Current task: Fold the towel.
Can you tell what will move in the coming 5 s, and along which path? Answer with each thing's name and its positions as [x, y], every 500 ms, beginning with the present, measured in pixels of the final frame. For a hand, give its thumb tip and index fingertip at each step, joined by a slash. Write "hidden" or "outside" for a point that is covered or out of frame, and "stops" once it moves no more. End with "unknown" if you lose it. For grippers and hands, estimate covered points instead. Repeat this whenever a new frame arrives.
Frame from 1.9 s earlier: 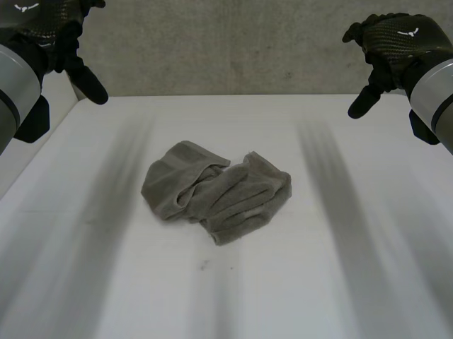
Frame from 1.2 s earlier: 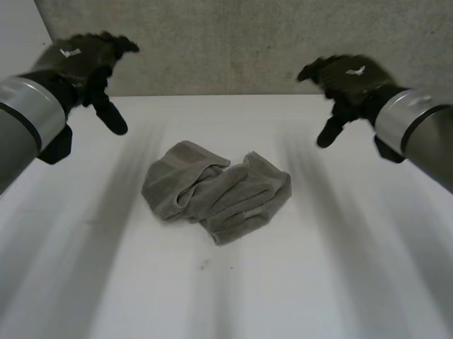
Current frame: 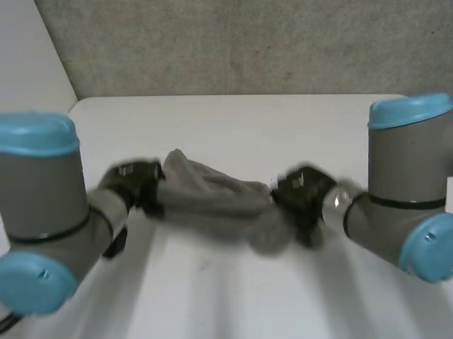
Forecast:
gray towel: [237, 203] [249, 237] [249, 238] [248, 233] [237, 174] [229, 151] [232, 199] [231, 199] [242, 199] [261, 197] [258, 181]
left robot hand: [157, 212]/[161, 180] [156, 220]/[188, 157] [191, 213]/[211, 185] [201, 198]/[215, 183] [178, 155]/[189, 137] [154, 156]/[169, 129] [153, 213]/[178, 176] [165, 221]/[195, 182] [151, 200]/[181, 161] [120, 158]/[146, 122] [122, 134]/[139, 107]
right robot hand: [301, 237]/[275, 198] [319, 238]/[282, 184] [324, 258]/[288, 204] [319, 238]/[293, 204] [315, 194]/[298, 172] [321, 193]/[305, 170] [327, 232]/[309, 211] [326, 236]/[308, 215] [344, 219]/[325, 197] [374, 187]/[354, 165] [369, 138]/[350, 116]

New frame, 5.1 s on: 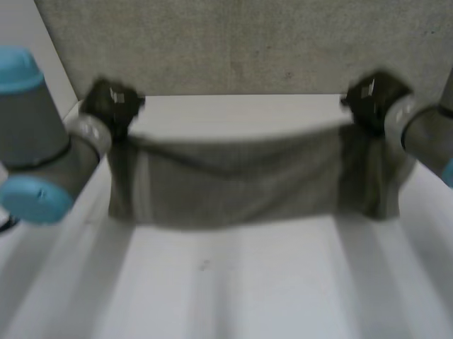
gray towel: [255, 177] [257, 173] [259, 174] [251, 177] [247, 177] [246, 158] [238, 193] [232, 118] [233, 107] [236, 187] [235, 196]
left robot hand: [126, 131]/[140, 106] [137, 159]/[147, 141] [132, 169]/[141, 152] [108, 155]/[120, 134] [107, 162]/[118, 140] [75, 114]/[87, 89] [89, 155]/[99, 140] [95, 63]/[103, 45] [96, 112]/[103, 98] [63, 205]/[77, 184] [95, 179]/[104, 162]
right robot hand: [365, 127]/[346, 105] [350, 176]/[332, 154] [359, 199]/[342, 171] [372, 200]/[350, 164] [346, 184]/[326, 163] [382, 122]/[360, 95] [386, 149]/[363, 125] [373, 58]/[359, 29] [364, 121]/[343, 93] [406, 212]/[372, 184] [364, 183]/[342, 159]

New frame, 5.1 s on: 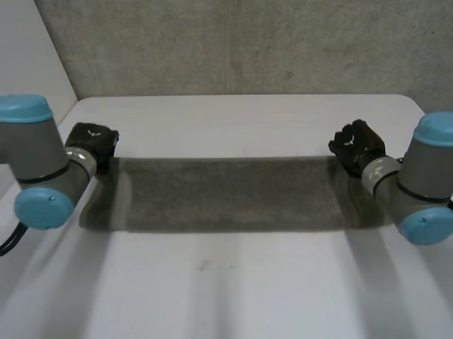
gray towel: [235, 194] [238, 193] [254, 195] [274, 198] [293, 201] [284, 202] [267, 203] [250, 203] [227, 198] [221, 203] [220, 204]
left robot hand: [105, 168]/[112, 152] [115, 175]/[130, 130] [120, 174]/[133, 119] [123, 171]/[133, 110] [127, 169]/[134, 101] [148, 182]/[158, 116] [174, 200]/[187, 137] [200, 218]/[217, 158] [134, 178]/[144, 109] [174, 171]/[187, 102] [173, 154]/[184, 82]
right robot hand: [352, 172]/[333, 148] [356, 164]/[337, 119] outside outside outside outside outside [332, 246]/[311, 199] [232, 215]/[210, 179] [254, 194]/[231, 139] [295, 145]/[281, 78]

